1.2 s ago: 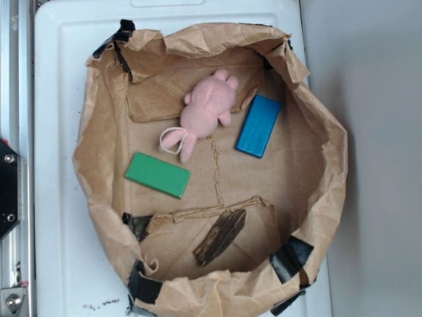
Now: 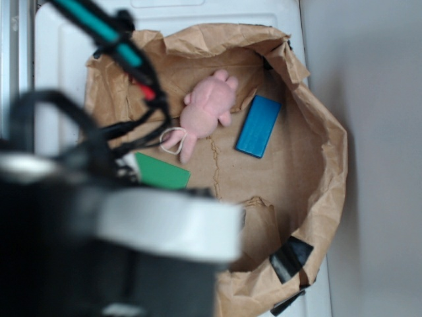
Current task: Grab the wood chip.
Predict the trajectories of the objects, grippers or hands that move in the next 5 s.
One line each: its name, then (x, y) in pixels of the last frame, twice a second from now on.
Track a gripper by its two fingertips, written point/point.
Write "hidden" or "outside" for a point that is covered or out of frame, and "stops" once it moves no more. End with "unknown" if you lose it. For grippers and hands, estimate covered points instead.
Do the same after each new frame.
black robot gripper: (142, 221)/(142, 307) (161, 177)/(160, 260) (180, 133)/(177, 214) (201, 125)/(198, 193) (208, 158)/(204, 211) (200, 190)/(200, 236) (197, 204)/(203, 244) (195, 218)/(207, 253) (240, 180)/(245, 221) (277, 123)/(274, 182) (247, 142)/(244, 200)

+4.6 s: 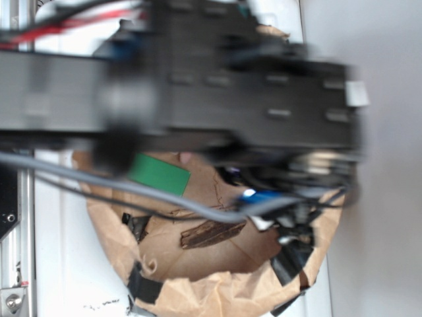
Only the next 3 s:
black robot gripper: (280, 116)/(277, 178) (239, 149)/(236, 205) (210, 187)/(207, 236) (212, 213)/(209, 251) (226, 216)/(223, 246) (245, 203)/(242, 234) (263, 190)/(261, 223)

